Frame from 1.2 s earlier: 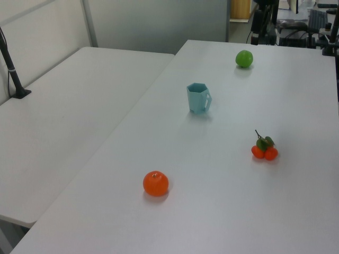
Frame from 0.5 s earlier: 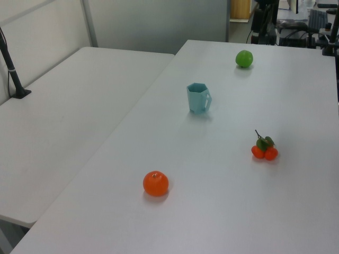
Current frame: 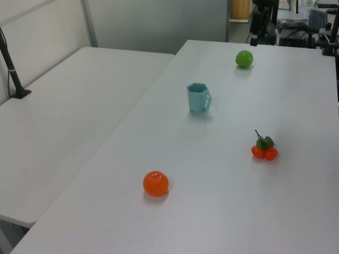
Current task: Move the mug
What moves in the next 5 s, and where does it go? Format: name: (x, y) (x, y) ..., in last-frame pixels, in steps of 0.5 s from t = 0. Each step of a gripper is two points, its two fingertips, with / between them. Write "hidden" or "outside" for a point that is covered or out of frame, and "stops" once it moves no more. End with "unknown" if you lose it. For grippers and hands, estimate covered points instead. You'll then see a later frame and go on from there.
light blue mug: (199, 98) (199, 98) (199, 98) (199, 98) (199, 98) (197, 98) (192, 97) (191, 95) (194, 78) (213, 62) (246, 66)
gripper: (260, 38)/(253, 46) (249, 42)/(238, 49) (228, 62)/(213, 68) (217, 83)/(202, 89) (214, 98)/(201, 106) (207, 105)/(203, 109) (204, 102)/(200, 105) (203, 101)/(200, 103) (202, 84)/(199, 86) (225, 61)/(222, 64) (266, 65)/(265, 67)

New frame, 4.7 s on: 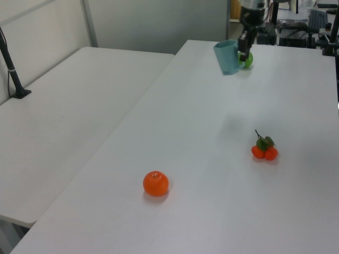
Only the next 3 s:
light blue mug: (228, 57) (262, 73) (263, 94) (264, 102) stops
gripper: (244, 58)/(242, 61) (279, 72)/(279, 74) (279, 94)/(279, 97) (279, 101)/(279, 104) (278, 101)/(278, 107) (281, 94)/(280, 105) (275, 50)/(269, 61)

